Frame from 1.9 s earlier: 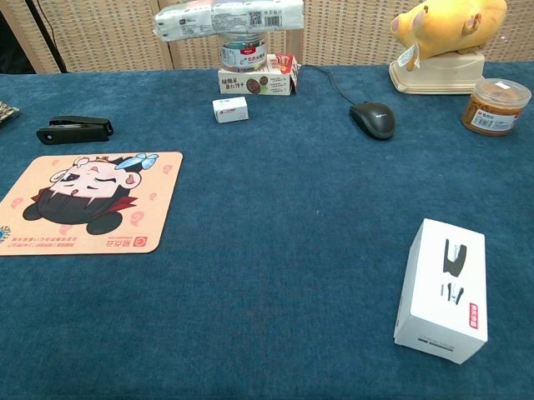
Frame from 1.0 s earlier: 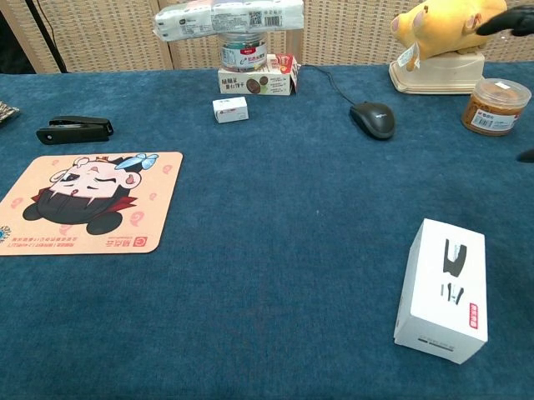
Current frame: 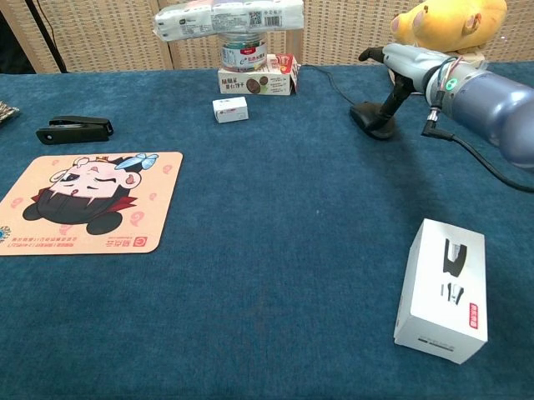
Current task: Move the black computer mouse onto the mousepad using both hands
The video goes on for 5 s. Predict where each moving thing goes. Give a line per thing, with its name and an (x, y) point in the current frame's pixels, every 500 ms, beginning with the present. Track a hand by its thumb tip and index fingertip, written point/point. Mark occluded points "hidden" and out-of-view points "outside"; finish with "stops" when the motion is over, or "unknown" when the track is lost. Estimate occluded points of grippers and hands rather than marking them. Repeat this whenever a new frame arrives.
black computer mouse: (372, 120) (372, 120) (370, 123) (372, 119) (368, 110) (333, 125) (300, 179) (275, 213) (263, 232) stops
right robot hand: (367, 129)/(360, 58) (342, 128)/(349, 68) (349, 134)/(355, 76) (355, 128)/(357, 93) (353, 118)/(351, 99) (318, 137)/(312, 118) (293, 196)/(272, 166) (290, 228)/(239, 166) (285, 221)/(236, 153) (452, 178)/(405, 71) outside

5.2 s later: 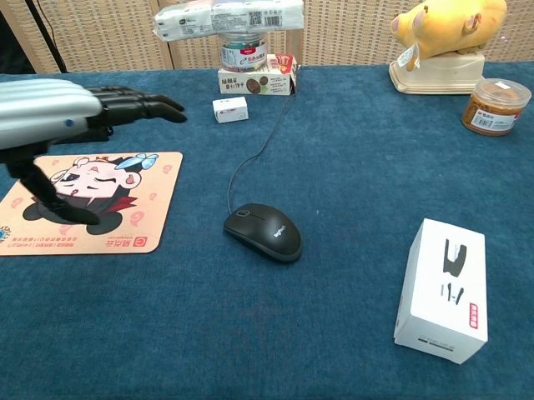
black computer mouse: (263, 233) (263, 233) (263, 233) (263, 233) (263, 229) (200, 194) (97, 181) (62, 191) (67, 193) (79, 191) (76, 193)
left robot hand: (97, 221)/(184, 119) (199, 243)/(287, 163) (224, 252)/(308, 181) (248, 259)/(319, 208) (250, 253)/(295, 227) (189, 217)/(237, 193) (80, 199)/(130, 183) (42, 209)/(95, 194) (50, 212)/(100, 195) (64, 210)/(117, 193) (57, 208)/(131, 184)

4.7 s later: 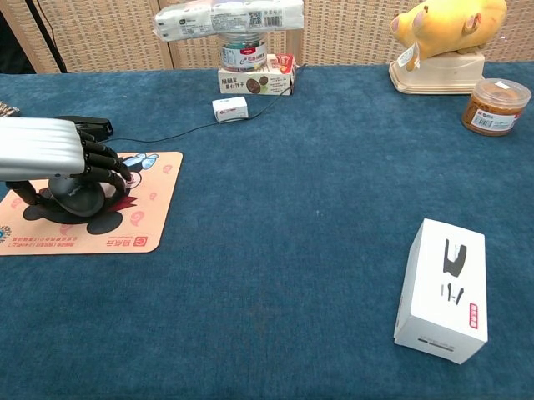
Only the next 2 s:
left robot hand: (63, 210)/(123, 192) (53, 207)/(136, 178) (49, 192)/(132, 152) (0, 138)/(63, 92) outside

